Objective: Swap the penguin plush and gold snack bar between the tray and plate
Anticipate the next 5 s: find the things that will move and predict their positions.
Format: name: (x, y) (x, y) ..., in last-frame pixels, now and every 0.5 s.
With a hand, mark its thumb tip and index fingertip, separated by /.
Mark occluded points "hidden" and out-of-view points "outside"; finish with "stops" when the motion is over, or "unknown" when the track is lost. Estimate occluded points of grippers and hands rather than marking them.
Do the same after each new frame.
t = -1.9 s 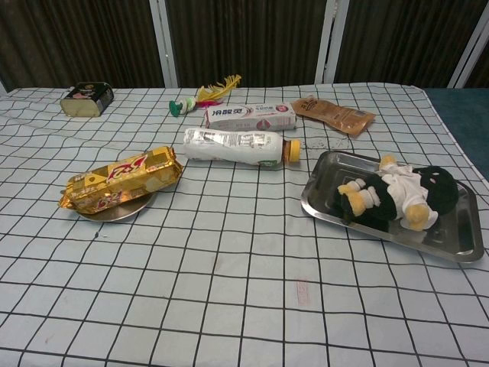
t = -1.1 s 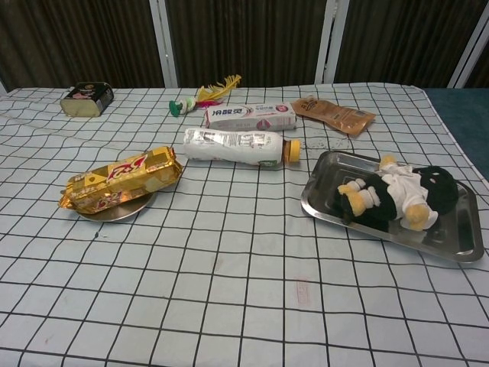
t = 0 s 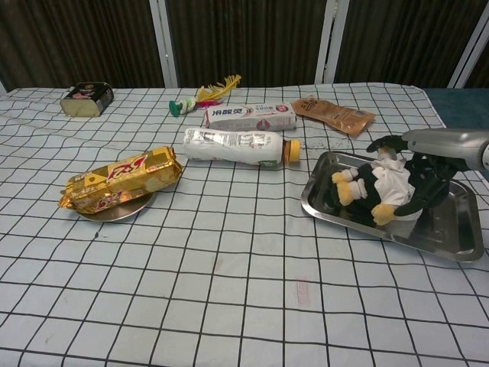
black and white penguin plush: (392, 184) (404, 184) (358, 156) (286, 139) (234, 151) (215, 178) stops
left robot hand: outside outside outside outside outside outside outside (0, 193)/(29, 122) (63, 202)/(88, 142) (104, 204)/(123, 155) (106, 194)/(117, 158)
right robot hand: (395, 213)/(367, 150) (395, 202)/(382, 154) (349, 173)/(338, 123) (280, 155)/(272, 104) (251, 163)/(236, 107) (300, 156)/(270, 70) outside outside outside outside outside

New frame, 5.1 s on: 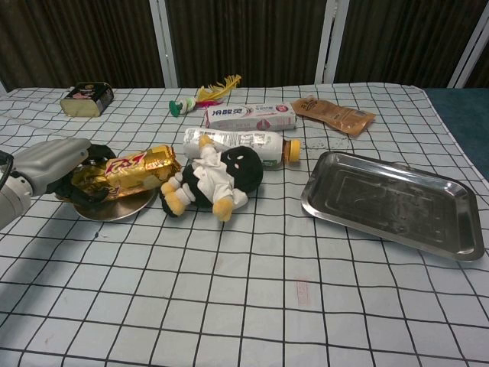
black and white penguin plush: (215, 178) (215, 178) (215, 178) (215, 178) (215, 178) (215, 178) (215, 178) (214, 179) (197, 164) (154, 153) (123, 171)
gold snack bar: (120, 176) (115, 148) (176, 206) (215, 238) (213, 255) stops
left robot hand: (107, 192)/(115, 159) (99, 171)/(106, 131) (150, 230)/(169, 183) (183, 249)/(208, 197) (169, 244)/(206, 179) (183, 206)/(215, 146) (201, 201)/(229, 149) (207, 199)/(229, 154) (189, 185)/(211, 141) (143, 175)/(168, 130) (112, 190)/(137, 148)

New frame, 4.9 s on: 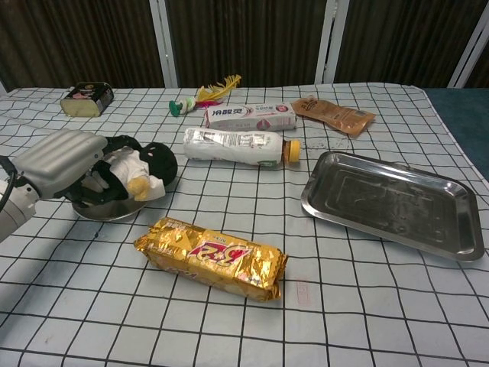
black and white penguin plush: (128, 173) (106, 162) (89, 165) (89, 178) stops
gold snack bar: (213, 258) (213, 258) (213, 258) (213, 258) (213, 258) (213, 258) (213, 258) (213, 258) (213, 258) (214, 255) (267, 201)
small round metal plate: (113, 193) (98, 196) stops
left robot hand: (117, 192)/(142, 151) (93, 183)/(119, 139) (75, 187)/(102, 144) (67, 188)/(92, 131) outside outside outside outside outside outside outside
right robot hand: outside outside outside outside outside (464, 227)/(406, 115) (348, 257)/(296, 153) (240, 292)/(198, 196) (228, 295)/(200, 220) (237, 281)/(227, 231) (289, 224)/(286, 181)

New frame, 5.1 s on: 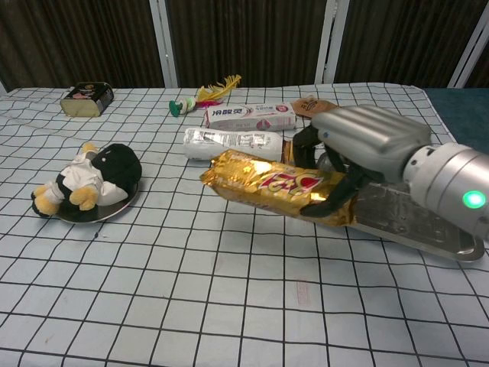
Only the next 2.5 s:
gold snack bar: (280, 187) (410, 163) (420, 199) stops
right robot hand: (301, 211)/(299, 168) (426, 184)/(431, 149) (461, 203)/(432, 123) outside outside outside

